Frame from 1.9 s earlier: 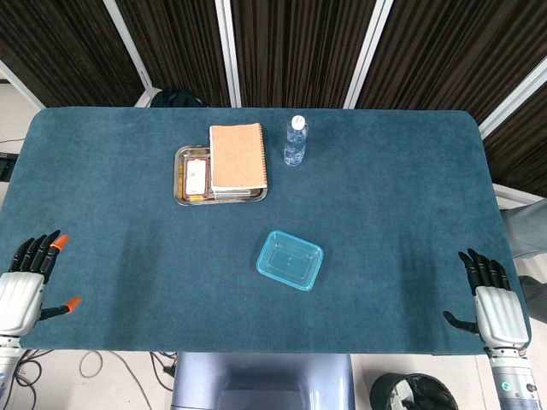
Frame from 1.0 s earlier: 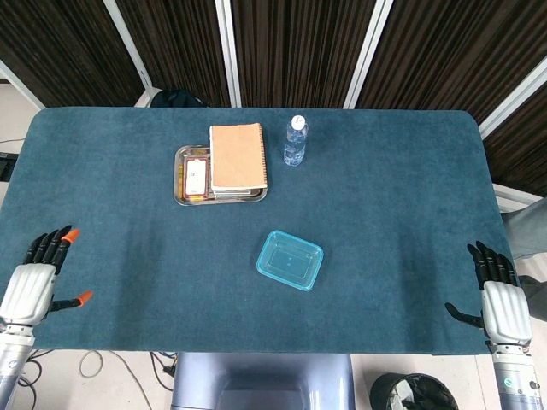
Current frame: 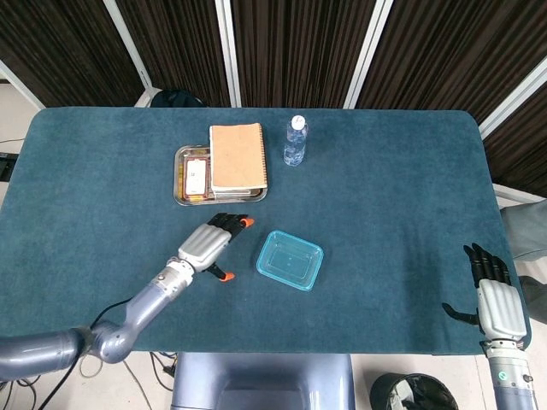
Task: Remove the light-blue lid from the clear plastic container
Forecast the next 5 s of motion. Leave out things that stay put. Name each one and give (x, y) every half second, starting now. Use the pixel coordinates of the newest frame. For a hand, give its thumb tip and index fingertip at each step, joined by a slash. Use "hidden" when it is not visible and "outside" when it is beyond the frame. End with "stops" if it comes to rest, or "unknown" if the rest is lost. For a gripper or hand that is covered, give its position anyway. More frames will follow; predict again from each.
light-blue lid: (290, 261) (290, 261) (295, 259) (299, 261) (298, 265) (298, 268) stops
clear plastic container: (290, 261) (290, 261) (295, 260) (299, 262) (298, 266) (298, 269) stops
left robot hand: (233, 276)/(253, 221) (258, 278)/(279, 226) (274, 278)/(294, 228) (282, 280)/(304, 232) (281, 283)/(304, 236) (281, 286)/(303, 238) stops
right robot hand: (443, 304)/(464, 246) (441, 303)/(462, 245) (440, 303)/(462, 246) (436, 302)/(455, 244) (402, 301)/(414, 242) (352, 305)/(359, 245) (320, 307)/(327, 249) (315, 305)/(326, 247) stops

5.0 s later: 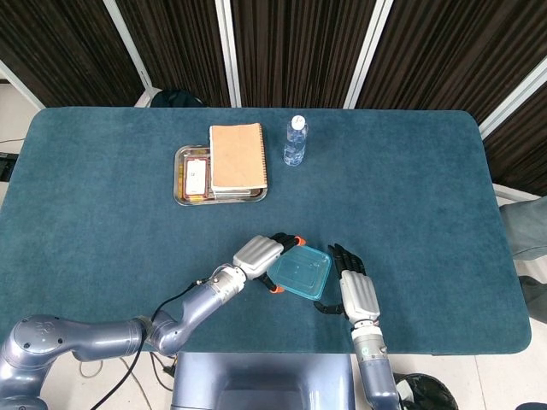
light-blue lid: (299, 271) (298, 271) (299, 271) (299, 270) (298, 267) (300, 266) (300, 264) (299, 263) (297, 259) stops
right robot hand: (315, 302)/(329, 245) (312, 300)/(328, 242) (313, 298)/(330, 240) (312, 297)/(331, 239) (314, 296)/(329, 237) (315, 293)/(331, 236) (315, 292)/(331, 236) (309, 290)/(325, 232) (305, 283)/(322, 226) (304, 281)/(321, 224) (300, 277)/(312, 234)

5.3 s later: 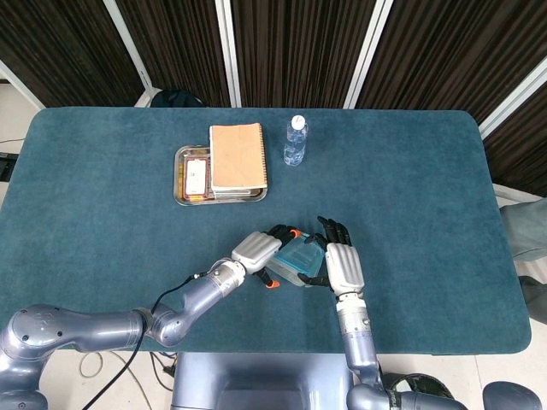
light-blue lid: (297, 254) (302, 249) (308, 243) (310, 241) (312, 235) (313, 232) (321, 232) (346, 218) (385, 226) (378, 257) (368, 252)
clear plastic container: (295, 261) (300, 255) (306, 249) (309, 247) (310, 242) (311, 243) (309, 266) (307, 275) stops
left robot hand: (279, 284)/(300, 234) (281, 282)/(303, 231) (283, 280)/(305, 226) (280, 280)/(302, 226) (280, 276)/(302, 220) (280, 272)/(301, 213) (277, 268)/(297, 209) (267, 261)/(286, 200) (233, 255)/(248, 190) (196, 272)/(211, 205) (175, 278)/(184, 210)
right robot hand: (298, 274)/(305, 242) (307, 269)/(313, 253) (319, 263)/(323, 256) (321, 261)/(325, 254) (322, 255)/(326, 249) (321, 251)/(325, 244) (324, 240)/(328, 234) (343, 222)/(347, 215) (378, 229)/(383, 223) (372, 259)/(375, 252) (362, 255)/(363, 216)

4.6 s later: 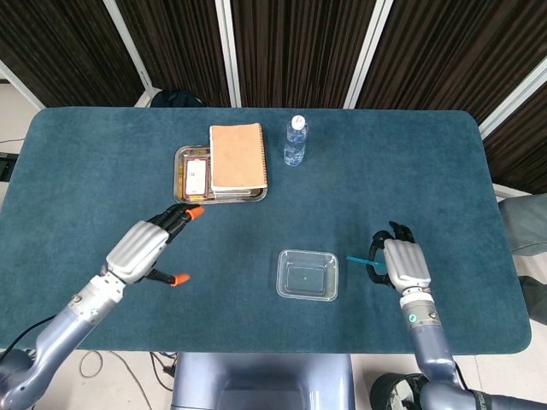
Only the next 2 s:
light-blue lid: (373, 263) (367, 249) (381, 240) (388, 232) (388, 232)
left robot hand: (189, 277)/(204, 209) (171, 278)/(179, 210) (168, 278)/(175, 210) (163, 281)/(170, 214) (109, 307)/(109, 241)
right robot hand: (368, 265)/(371, 258) (360, 252)/(362, 205) (379, 234)/(385, 184) (409, 230)/(421, 179) (416, 285)/(425, 225)

